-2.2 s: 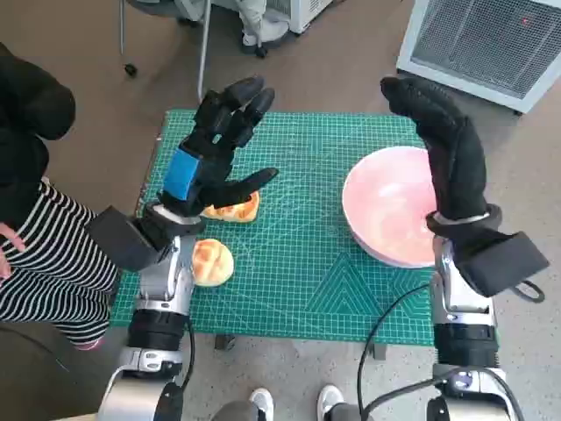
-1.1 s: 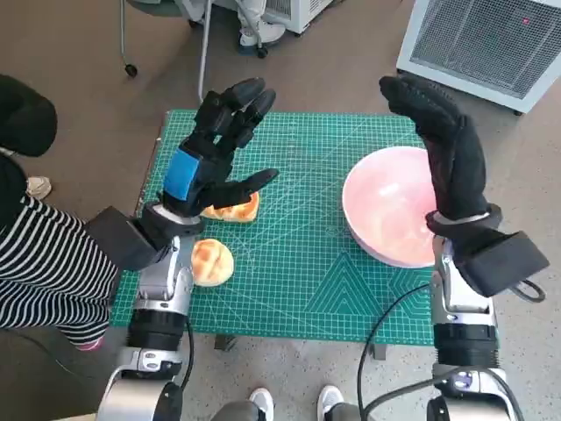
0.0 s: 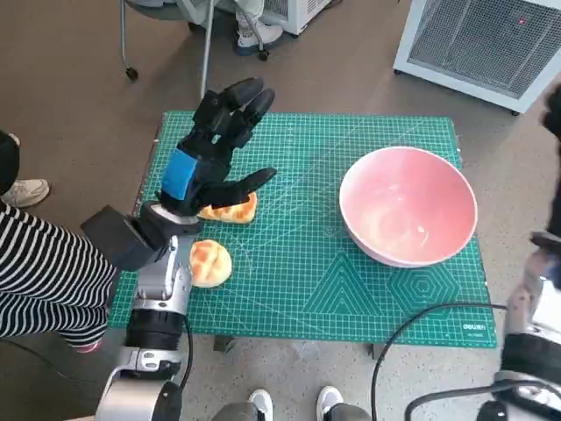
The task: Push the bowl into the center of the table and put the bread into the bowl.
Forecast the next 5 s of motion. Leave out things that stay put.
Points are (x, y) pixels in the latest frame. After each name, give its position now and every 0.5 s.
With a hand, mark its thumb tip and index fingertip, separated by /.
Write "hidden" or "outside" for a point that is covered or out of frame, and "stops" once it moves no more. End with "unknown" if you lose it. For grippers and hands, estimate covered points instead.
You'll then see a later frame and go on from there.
pink bowl: (409, 207) (409, 207) (409, 207) (404, 207) (387, 206) (357, 205) (328, 207) (320, 207) stops
hand on the left: (273, 171)/(270, 92) (273, 170)/(269, 93) (271, 168)/(267, 92) (265, 168)/(262, 90) (256, 170)/(251, 92) (248, 174)/(240, 97) (244, 177)/(235, 102) (241, 180)/(233, 106) (247, 181)/(240, 108) (266, 178)/(258, 103) (283, 163)/(280, 75)
hand on the right: (559, 132)/(552, 98) (559, 158)/(554, 139) (559, 161)/(536, 146) (542, 159)/(501, 149) (504, 149)/(464, 143) (470, 136)/(429, 131) (443, 120)/(400, 116) (441, 112)/(397, 108) (453, 102)/(400, 93) (465, 96)/(391, 77) (451, 128)/(373, 98)

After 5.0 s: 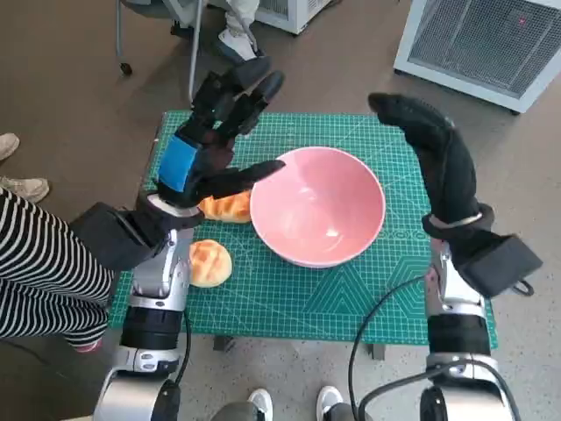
oblong bread loaf: (226, 202) (226, 202) (226, 202) (226, 202) (226, 202) (226, 202) hidden hidden (229, 200) (229, 173) (230, 146)
hand on the left: (283, 163)/(280, 75) (286, 166)/(290, 72) (267, 170)/(277, 77) (227, 186)/(249, 100) (188, 203)/(221, 124) (204, 210)/(235, 141) (213, 219)/(245, 159) (218, 223)/(247, 173) (219, 221)/(242, 182) (218, 195)/(241, 151) (216, 169)/(240, 120)
hand on the right: (451, 128)/(373, 98) (456, 129)/(374, 97) (456, 128)/(373, 95) (463, 127)/(379, 93) (472, 126)/(387, 90) (473, 126)/(387, 90) (474, 128)/(389, 93) (476, 131)/(391, 96) (479, 134)/(394, 97) (482, 134)/(396, 97) (485, 134)/(397, 97)

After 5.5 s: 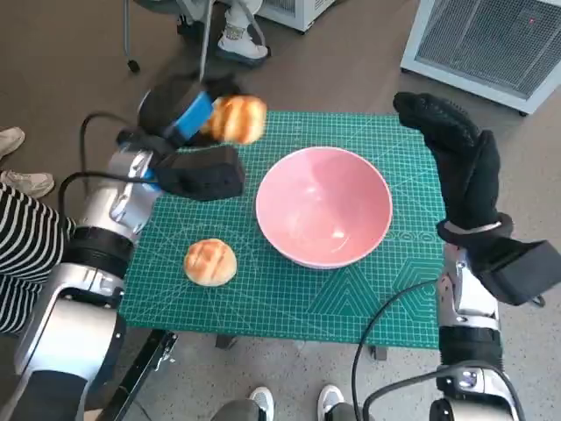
oblong bread loaf: (231, 119) (303, 145) (317, 186) (314, 207) stops
round bread bun: (208, 262) (208, 262) (208, 262) (208, 262) (208, 262) (208, 262) (208, 262) (208, 262) (208, 262) (211, 259) (218, 250)
hand on the left: (215, 143)/(238, 89) (282, 156)/(321, 116) (296, 193)/(337, 164) (294, 203)/(337, 179) (273, 198)/(327, 155) (207, 201)/(266, 143) (162, 243)/(223, 184) (160, 267)/(222, 215) (172, 276)/(232, 230) (186, 277)/(242, 235) (196, 267)/(247, 229)
hand on the right: (487, 133)/(399, 97) (487, 132)/(399, 97) (494, 134)/(401, 98) (499, 140)/(406, 103) (502, 139)/(409, 101) (503, 137)/(409, 99) (500, 138)/(407, 101) (497, 138)/(403, 102) (498, 138)/(404, 103) (503, 140)/(409, 104) (508, 143)/(413, 106)

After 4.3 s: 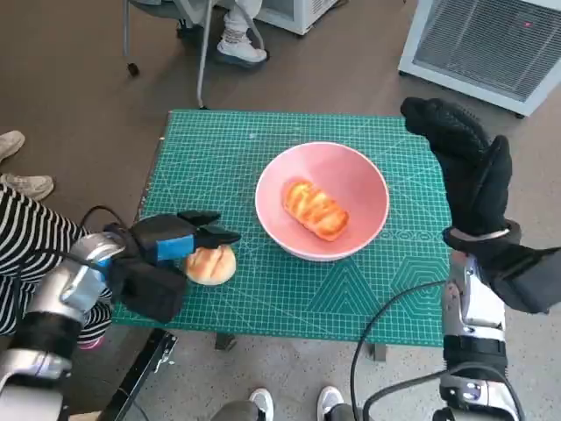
round bread bun: (208, 262) (217, 254) (216, 242) (213, 229) (223, 210) (276, 177) (299, 178) (306, 181) (308, 184) stops
hand on the left: (180, 281)/(238, 237) (194, 272)/(246, 232) (193, 256)/(245, 222) (187, 239)/(241, 211) (194, 216)/(251, 193) (244, 181)/(304, 157) (273, 182)/(326, 159) (284, 181)/(336, 148) (291, 180)/(344, 134) (298, 178)/(352, 119) (301, 161)/(325, 85)
hand on the right: (501, 139)/(407, 103) (507, 142)/(412, 106) (509, 144)/(414, 106) (510, 145)/(416, 107) (510, 146)/(417, 107) (508, 144)/(415, 106) (512, 142)/(415, 103) (518, 138)/(419, 97) (524, 134)/(423, 92) (530, 129)/(428, 86) (535, 112)/(429, 67)

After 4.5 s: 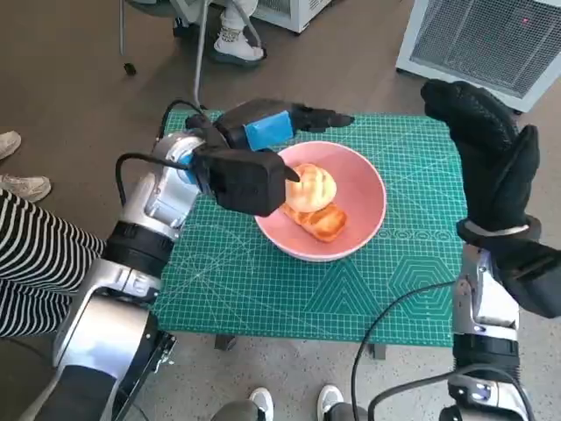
hand on the left: (298, 178)/(352, 119) (301, 161)/(325, 85) (303, 144)/(299, 50) (297, 142)/(296, 48) (293, 140)/(290, 45) (286, 139)/(283, 43) (279, 138)/(274, 41) (276, 140)/(271, 43) (277, 147)/(272, 50) (277, 151)/(275, 54) (278, 152)/(277, 54)
hand on the right: (530, 129)/(428, 86) (535, 112)/(429, 67) (539, 95)/(430, 47) (531, 94)/(427, 49) (525, 94)/(425, 50) (519, 95)/(420, 52) (513, 96)/(416, 55) (506, 99)/(410, 57) (504, 105)/(407, 63) stops

